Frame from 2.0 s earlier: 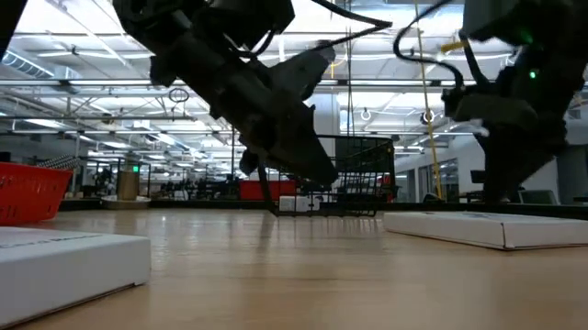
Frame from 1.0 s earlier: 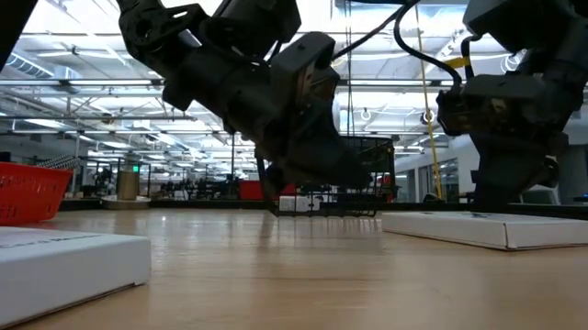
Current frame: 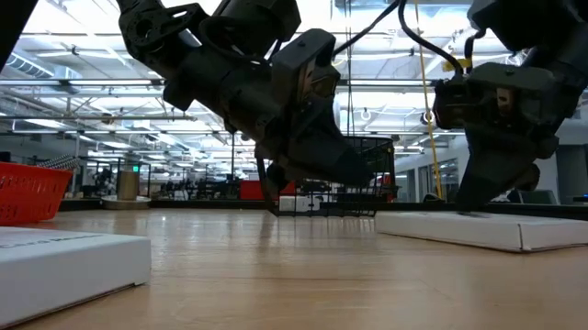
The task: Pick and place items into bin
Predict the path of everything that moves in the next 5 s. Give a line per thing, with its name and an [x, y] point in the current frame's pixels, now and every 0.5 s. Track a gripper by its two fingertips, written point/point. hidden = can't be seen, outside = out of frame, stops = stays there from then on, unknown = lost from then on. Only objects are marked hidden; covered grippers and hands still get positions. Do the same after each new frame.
white and green Acer box: [491, 229] [491, 232] [483, 233] [488, 234] [496, 236] [508, 233] [508, 233] [508, 233] [456, 237] [358, 225] [374, 225]
robot's left gripper: [372, 177]/[372, 177] [372, 178]/[374, 175] [372, 178]/[374, 176] [372, 178]/[373, 177] [371, 179]/[374, 175] [372, 178]/[375, 174] [378, 168]/[378, 168] [394, 139]/[394, 139] [371, 177]/[372, 175] [346, 207]/[346, 206] [352, 200]/[353, 200]
robot's right gripper: [460, 210]/[460, 211] [454, 205]/[463, 220] [470, 222]/[479, 241] [497, 267]/[498, 268] [471, 236]/[471, 236] [448, 150]/[448, 150] [474, 137]/[474, 137] [510, 191]/[510, 191] [465, 252]/[465, 252] [376, 217]/[376, 217] [381, 172]/[381, 172]

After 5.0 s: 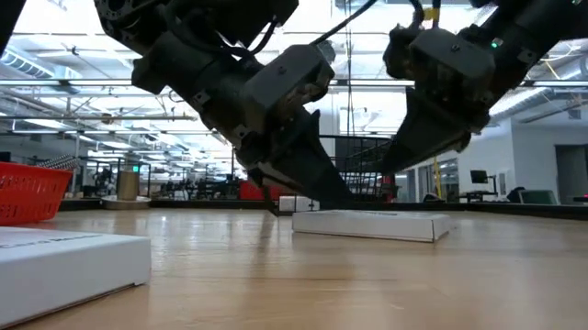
white and green Acer box: [374, 225] [369, 225] [369, 226] [343, 227] [330, 228] [321, 228] [312, 228] [312, 216] [301, 199] [298, 197] [294, 194]
robot's left gripper: [352, 200]/[353, 200] [337, 213]/[338, 213] [329, 241]/[329, 241] [332, 236]/[333, 236] [334, 185]/[334, 185] [284, 227]/[285, 227] [297, 230]/[298, 230] [293, 233]/[293, 233] stops
robot's right gripper: [381, 172]/[381, 172] [412, 223]/[412, 223] [390, 221]/[390, 221] [325, 133]/[325, 133] [366, 166]/[366, 166] [391, 213]/[391, 213] [348, 256]/[348, 256] [342, 219]/[342, 219] [320, 190]/[320, 190] [307, 187]/[307, 187] [293, 165]/[293, 165]

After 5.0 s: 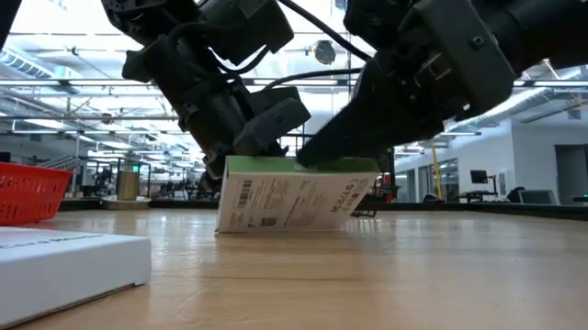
white and green Acer box: [294, 194] [295, 206] [304, 233] [300, 233] [289, 232] [277, 231] [296, 230] [337, 229] [334, 227] [330, 224] [326, 219]
robot's left gripper: [293, 231]/[293, 231] [299, 217]/[299, 217] [293, 220]/[293, 220] [279, 156]/[280, 156] [218, 199]/[218, 199] [233, 225]/[233, 225] [251, 241]/[251, 241] [313, 223]/[313, 223] [273, 206]/[274, 206] [292, 236]/[293, 236] [292, 236]/[292, 236]
robot's right gripper: [293, 165]/[293, 165] [286, 147]/[286, 147] [297, 152]/[297, 152] [379, 213]/[379, 213] [386, 229]/[386, 229] [354, 236]/[354, 236] [313, 186]/[313, 186] [332, 178]/[332, 178] [392, 228]/[392, 228] [377, 232]/[377, 232] [356, 213]/[356, 213]

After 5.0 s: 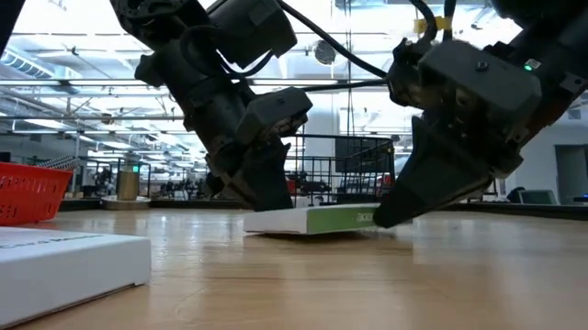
white and green Acer box: [326, 219] [318, 209] [312, 183] [337, 180] [346, 180] [349, 180] [355, 180] stops
robot's left gripper: [292, 236]/[292, 236] [292, 236]/[293, 236] [310, 226]/[311, 224] [318, 218]/[320, 215] [319, 216]/[321, 214] [320, 215]/[321, 213] [321, 214]/[322, 212] [322, 212]/[324, 210] [285, 192]/[287, 189] [250, 113]/[250, 111] [246, 105]/[246, 103]
robot's right gripper: [356, 213]/[356, 213] [352, 204]/[352, 204] [317, 148]/[317, 148] [321, 151]/[321, 151] [322, 144]/[322, 144] [319, 140]/[319, 140] [316, 135]/[316, 135] [314, 98]/[314, 98] [303, 15]/[306, 34] outside/[324, 21] outside

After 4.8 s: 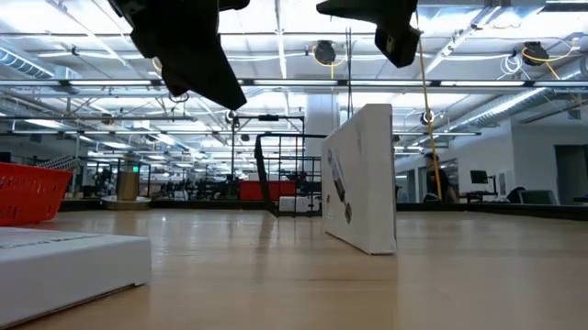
white and green Acer box: [357, 180] [357, 180] [357, 180] [357, 180] [357, 180] [357, 180] [395, 199] [414, 216] [434, 234] [435, 231] [418, 222]
robot's left gripper: [245, 106]/[245, 103] [247, 104]/[247, 101] [242, 109]/[242, 107] [231, 117]/[230, 115] [234, 116]/[234, 114] [235, 116]/[235, 114] [236, 115]/[236, 113] [264, 97]/[265, 94] [333, 185]/[334, 184] [361, 259]/[361, 259] [347, 262]/[349, 262]
robot's right gripper: outside/[315, 3] outside/[320, 35] [323, 25]/[336, 60] [333, 96]/[348, 117] [331, 104]/[346, 122] [318, 134]/[342, 154] [326, 161]/[345, 176] [426, 169]/[426, 169] [494, 231]/[494, 231] [479, 264]/[479, 264] [421, 202]/[421, 202]

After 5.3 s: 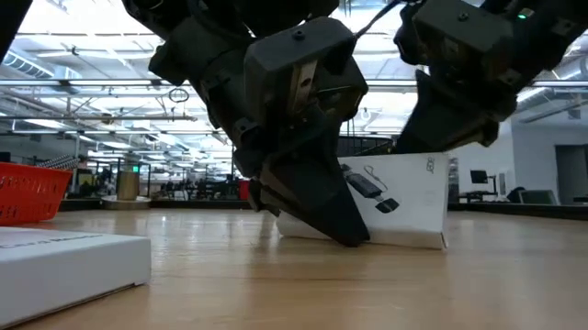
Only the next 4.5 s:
white and green Acer box: [367, 201] [400, 179] hidden hidden hidden [434, 242] [396, 229] [426, 227] [429, 227] [425, 209]
robot's left gripper: [361, 255]/[361, 255] [366, 252]/[366, 252] [372, 247]/[372, 247] [371, 248]/[371, 248] [374, 246]/[374, 246] [314, 167]/[315, 167] [307, 211]/[308, 211] [352, 180]/[353, 180] [366, 226]/[366, 226] [365, 237]/[365, 237]
robot's right gripper: [385, 168]/[385, 168] [384, 135]/[384, 135] [416, 166]/[416, 166] outside [561, 307]/[561, 307] [429, 277]/[429, 277] [403, 214]/[403, 214] [448, 197]/[448, 197] [492, 229]/[492, 229] [435, 211]/[435, 211]

